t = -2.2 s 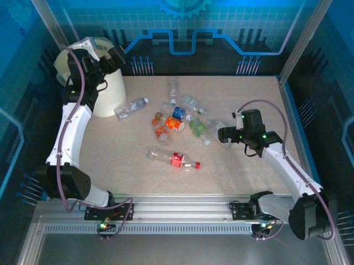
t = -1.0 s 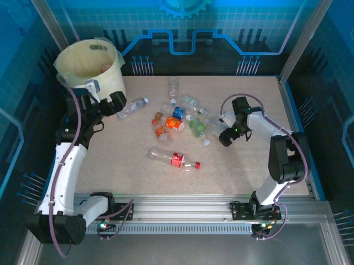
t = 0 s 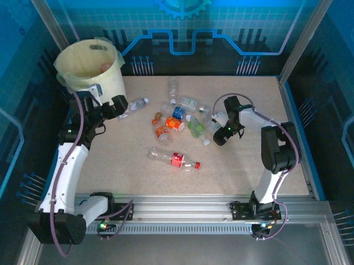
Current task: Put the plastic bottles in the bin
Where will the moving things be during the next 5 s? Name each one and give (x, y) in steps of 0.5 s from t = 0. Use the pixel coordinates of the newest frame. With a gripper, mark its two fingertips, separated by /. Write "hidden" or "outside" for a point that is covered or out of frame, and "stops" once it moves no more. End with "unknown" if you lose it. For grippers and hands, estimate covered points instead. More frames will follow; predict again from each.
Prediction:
clear bottle with white label: (212, 125) (210, 123) (210, 122) (195, 123) (182, 125) (179, 124) (158, 110) (133, 93) (107, 76) (87, 58) (73, 44)
robot's left gripper: (105, 107)/(123, 100) (110, 106)/(127, 99) (132, 109)/(146, 103) (161, 117)/(175, 113) (177, 122)/(188, 120) (179, 119)/(186, 117) (168, 111)/(175, 109) (131, 98)/(139, 94) (96, 70)/(107, 67) (64, 43)/(75, 37) (63, 40)/(72, 34)
robot's right gripper: (219, 141)/(230, 130) (217, 138)/(227, 129) (218, 139)/(231, 132) (196, 140)/(209, 132) (182, 142)/(194, 134) (178, 139)/(190, 131) (180, 140)/(194, 129) (187, 133)/(204, 122) (195, 125)/(214, 117) (197, 123)/(216, 116) (198, 121)/(217, 115)

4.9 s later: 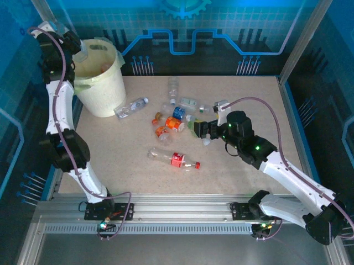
clear bottle with white label: (70, 43) (82, 49) (92, 60) (97, 66) hidden hidden hidden hidden hidden hidden hidden
clear water bottle with white cap: (131, 108) (131, 108) (131, 108) (131, 108) (131, 108) (131, 108) (131, 108) (131, 108) (131, 108) (136, 112) (141, 115)
robot's left gripper: (61, 41)/(70, 34) (76, 49)/(85, 43) (81, 57)/(93, 49) (87, 49)/(104, 41) (104, 54)/(126, 52) (123, 76)/(144, 80) (139, 92)/(156, 100) (135, 90)/(151, 99) (129, 98)/(144, 105) (135, 110)/(149, 116) (138, 116)/(146, 121)
robot's right gripper: (197, 122)/(216, 115) (199, 121)/(219, 116) (199, 121)/(219, 116) (201, 120)/(221, 117) (204, 118)/(224, 117) (200, 121)/(219, 118) (199, 122)/(217, 119) (201, 120)/(220, 116) (204, 118)/(224, 114) stops

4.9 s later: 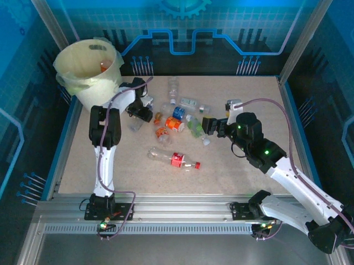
clear water bottle with white cap: (141, 116) (140, 110) (142, 99) (142, 83) (113, 55) (91, 42) (87, 46) (91, 57) hidden hidden hidden
robot's left gripper: (137, 116)/(147, 121) (138, 112)/(146, 115) (139, 99)/(148, 101) (142, 81)/(151, 82) (117, 51)/(126, 51) (78, 36)/(88, 32) (80, 47)/(89, 42) (82, 58)/(95, 51) (83, 59)/(98, 48) (113, 99)/(129, 86) (122, 133)/(136, 119)
robot's right gripper: (206, 117)/(226, 114) (202, 121)/(221, 117) (197, 123)/(215, 118) (191, 123)/(210, 117) (190, 121)/(209, 114) (189, 119)/(208, 112) (192, 120)/(212, 114) (194, 120)/(214, 115) (197, 126)/(217, 122) (208, 137)/(226, 136) (204, 143)/(221, 142)

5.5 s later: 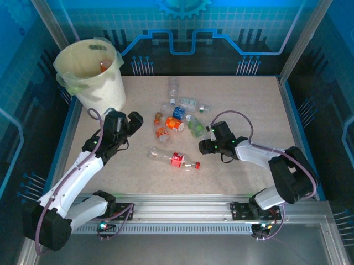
bottle with green label: (197, 129) (197, 129) (197, 123) (187, 120) (176, 119) (173, 119) (167, 118) (148, 102) (121, 76) (95, 51) (86, 46)
robot's left gripper: (123, 131)/(137, 118) (127, 132)/(141, 120) (142, 125)/(156, 116) (163, 116)/(175, 109) (166, 117)/(179, 111) (170, 116)/(178, 112) (170, 114)/(177, 111) (146, 104)/(155, 100) (107, 66)/(117, 60) (79, 41)/(89, 34) (75, 43)/(84, 35)
robot's right gripper: (202, 146)/(213, 144) (201, 143)/(208, 142) (202, 138)/(208, 136) (190, 137)/(195, 136) (178, 137)/(182, 136) (174, 136)/(178, 134) (171, 138)/(181, 133) (188, 131)/(207, 125) (203, 126)/(224, 124) (206, 125)/(226, 123) (207, 127)/(227, 125)

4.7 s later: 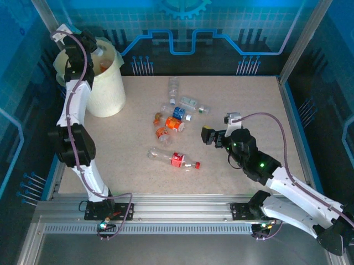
bottle with green label: (84, 40) (88, 49) (91, 58) (94, 69) (94, 74) stops
small bottle with orange cap: (162, 133) (162, 133) (162, 133) (162, 133) (162, 133) (162, 133) (161, 133) (159, 134) (158, 132) (149, 122) (125, 101)
robot's left gripper: (75, 41)/(84, 33) (76, 46)/(86, 36) (77, 49)/(88, 35) (88, 55)/(101, 38) (129, 104)/(145, 94) (151, 131)/(166, 126) (155, 138)/(167, 134) (156, 137)/(166, 134) (157, 134)/(165, 132) (148, 125)/(156, 123) (126, 108)/(134, 105)
robot's right gripper: (206, 126)/(226, 124) (207, 128)/(227, 125) (211, 127)/(231, 127) (207, 129)/(227, 129) (205, 128)/(224, 128) (202, 129)/(221, 128) (201, 130)/(220, 130) (200, 131)/(218, 130) (195, 131)/(213, 130) (190, 131)/(208, 130) (178, 132)/(196, 129)

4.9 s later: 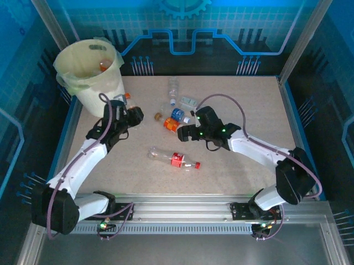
small bottle with orange cap: (132, 112) (94, 58) (91, 50) (90, 46) (98, 61) (100, 68) stops
robot's left gripper: (131, 115)/(139, 112) (93, 64)/(103, 60) (78, 49)/(88, 44) (86, 49)/(96, 46) (91, 53)/(105, 50) (89, 55)/(105, 49) (90, 66)/(101, 53) (102, 99)/(112, 87) (113, 113)/(124, 101) (134, 117)/(146, 105) (155, 117)/(166, 108)
robot's right gripper: (181, 133)/(199, 129) (172, 131)/(189, 127) (171, 131)/(188, 127) (172, 133)/(190, 128) (173, 134)/(190, 128) (170, 132)/(187, 125) (169, 133)/(182, 124) (167, 133)/(178, 125) (169, 132)/(177, 127) (175, 134)/(184, 130) (171, 136)/(179, 133)

